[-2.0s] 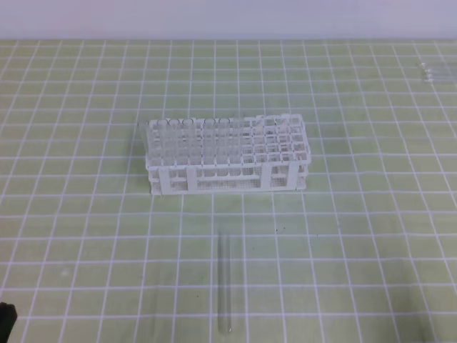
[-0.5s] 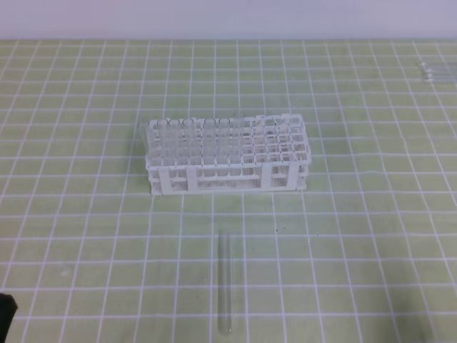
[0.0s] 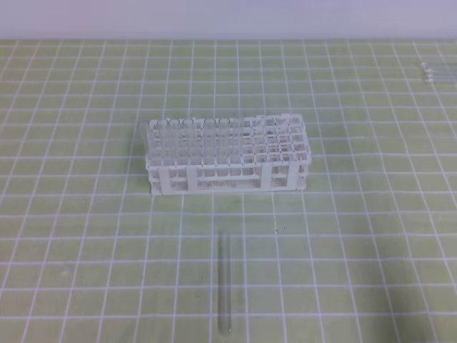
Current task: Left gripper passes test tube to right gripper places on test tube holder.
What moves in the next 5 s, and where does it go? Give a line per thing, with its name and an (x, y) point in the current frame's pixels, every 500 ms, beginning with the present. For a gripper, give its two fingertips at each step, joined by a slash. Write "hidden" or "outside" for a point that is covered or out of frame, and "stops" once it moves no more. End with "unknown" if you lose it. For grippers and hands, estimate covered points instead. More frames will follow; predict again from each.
left gripper: outside outside (122, 237)/(121, 226) (217, 258)/(216, 245) (233, 286)/(213, 273) (247, 301)/(207, 286) (249, 300)/(197, 284) (245, 300)/(195, 287) (251, 294)/(204, 283) (243, 301)/(211, 293) (241, 301)/(211, 293)

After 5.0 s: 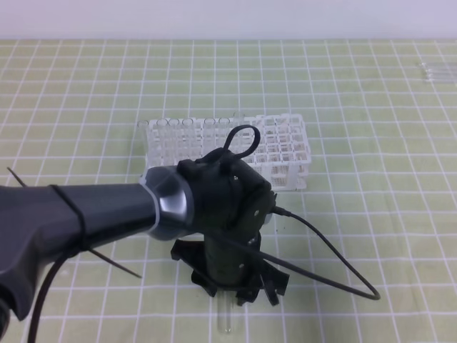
clear glass test tube: (224, 282) (227, 264) (226, 234) (189, 185) (82, 233) (59, 225) (67, 223) (94, 225) (106, 226) (113, 228) (119, 230)
left gripper: (241, 301)/(211, 293) (233, 287)/(214, 280) (223, 262)/(211, 255) (187, 222)/(172, 208) (99, 265)/(80, 253) (84, 253)/(64, 240) (93, 249)/(72, 235) (114, 250)/(95, 236) (122, 255)/(103, 240) (128, 259)/(109, 246) (133, 263)/(114, 249)
right gripper: outside outside outside outside (382, 151)/(387, 138) (255, 128)/(263, 117) (204, 144)/(219, 128) (151, 181)/(186, 146) (93, 225)/(148, 167) (70, 217)/(129, 164) (67, 209)/(126, 160)

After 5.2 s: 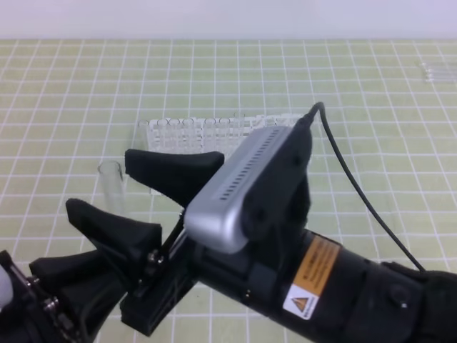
clear glass test tube: (121, 232) (124, 234) (127, 234) (127, 233) (128, 232) (154, 219) (168, 215) (169, 220) (198, 196) (264, 141) (307, 101)
left gripper: (134, 264)/(116, 250) (138, 266)/(119, 253) (139, 266)/(121, 253) (139, 266)/(121, 253) (156, 289)/(121, 248) (102, 273)/(77, 241) (72, 280)/(56, 257) (73, 308)/(58, 290) (72, 320)/(59, 304) stops
right gripper: (69, 208)/(129, 159) (70, 212)/(122, 168) (78, 200)/(110, 174) (83, 194)/(103, 178) (84, 193)/(104, 177) (110, 181)/(130, 164) (124, 177)/(144, 161) (124, 182)/(144, 165) (159, 158)/(177, 144) (233, 100)/(252, 89) (281, 55)/(300, 46)

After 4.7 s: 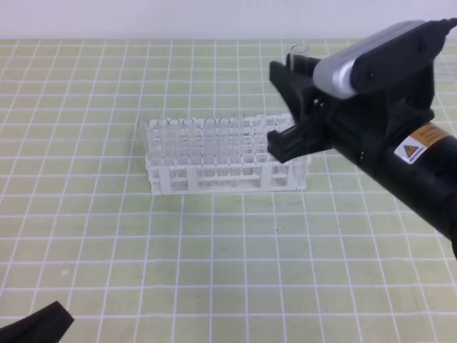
clear glass test tube: (301, 112) (313, 91) (279, 90) (254, 98) (253, 108) (251, 119) (250, 127) (249, 138) (248, 149) stops
right gripper: (272, 68)/(291, 59) (288, 44)/(308, 36) (259, 44)/(277, 38) (236, 54)/(251, 49) (238, 66)/(251, 61) (236, 80)/(249, 75) (235, 86)/(249, 81) (234, 89)/(250, 83) (234, 91)/(253, 83) (264, 67)/(288, 55) (330, 76)/(348, 63)

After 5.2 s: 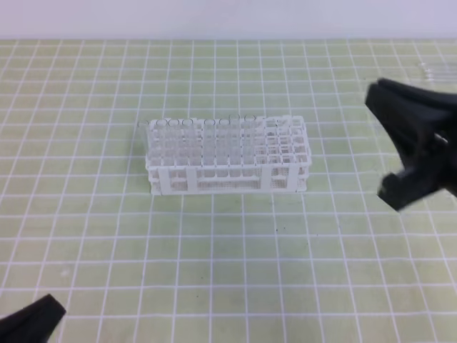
left gripper: (64, 311)/(50, 295) (58, 306)/(44, 290) (57, 305)/(42, 289) (57, 304)/(42, 289) (57, 304)/(42, 289) (49, 297)/(35, 284) (61, 309)/(47, 293) (63, 312)/(51, 298) (16, 285)/(6, 274) outside outside
right gripper: (369, 95)/(381, 83) (396, 136)/(409, 121) outside outside outside outside outside outside outside outside outside

